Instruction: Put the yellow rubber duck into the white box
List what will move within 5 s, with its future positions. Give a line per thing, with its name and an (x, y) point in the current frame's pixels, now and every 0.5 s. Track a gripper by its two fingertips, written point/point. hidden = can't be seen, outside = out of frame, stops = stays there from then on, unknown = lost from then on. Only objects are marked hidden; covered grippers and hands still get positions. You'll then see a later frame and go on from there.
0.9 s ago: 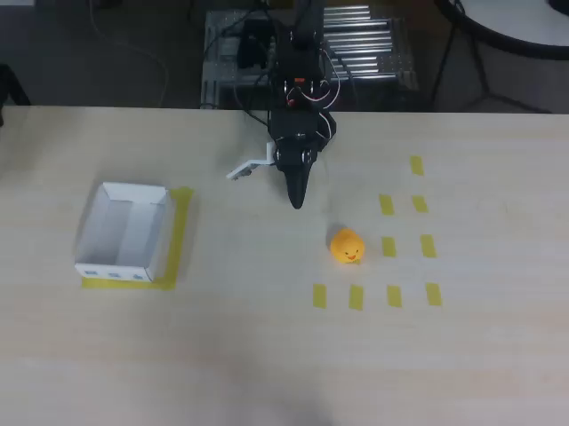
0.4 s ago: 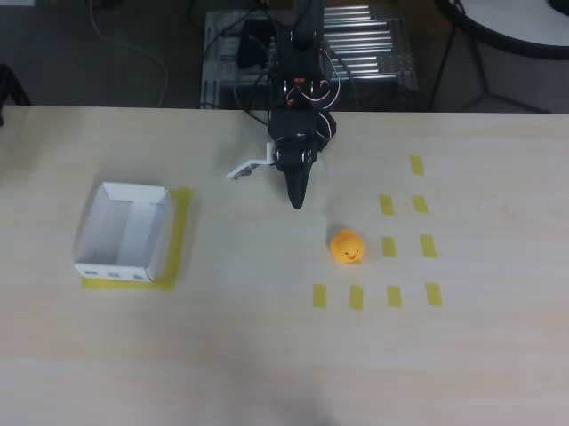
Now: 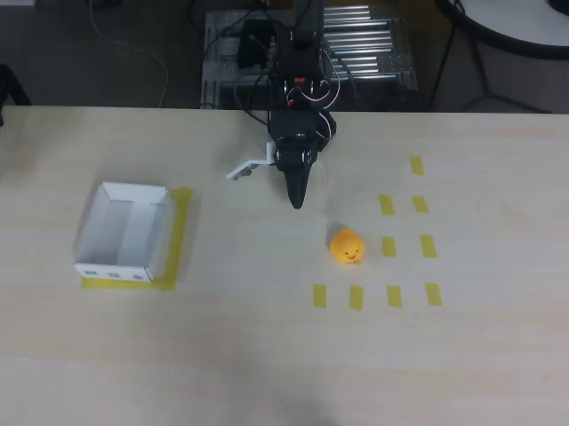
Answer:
yellow rubber duck: (347, 246) (347, 246) (347, 246) (347, 246) (347, 246) (347, 246) (342, 243) (326, 243) (241, 216) (112, 169) (116, 213)
gripper: (299, 210)/(299, 210) (299, 210)/(299, 210) (299, 210)/(299, 210) (298, 212)/(298, 212) (304, 194)/(330, 227) (333, 217)/(375, 261) (336, 227)/(372, 265) (340, 238)/(347, 246) (226, 201)/(225, 203) (116, 174)/(110, 177) (125, 214)/(120, 218)

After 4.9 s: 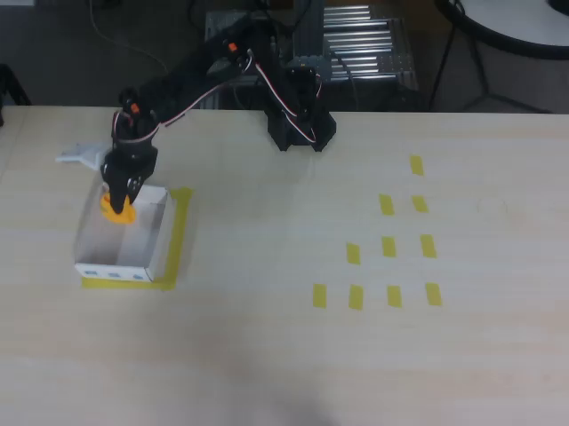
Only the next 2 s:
yellow rubber duck: (117, 208) (110, 235) stops
gripper: (126, 206)/(121, 210) (118, 223)/(99, 241) (148, 151)/(147, 150) (287, 199)/(287, 199) (291, 211)/(291, 211)

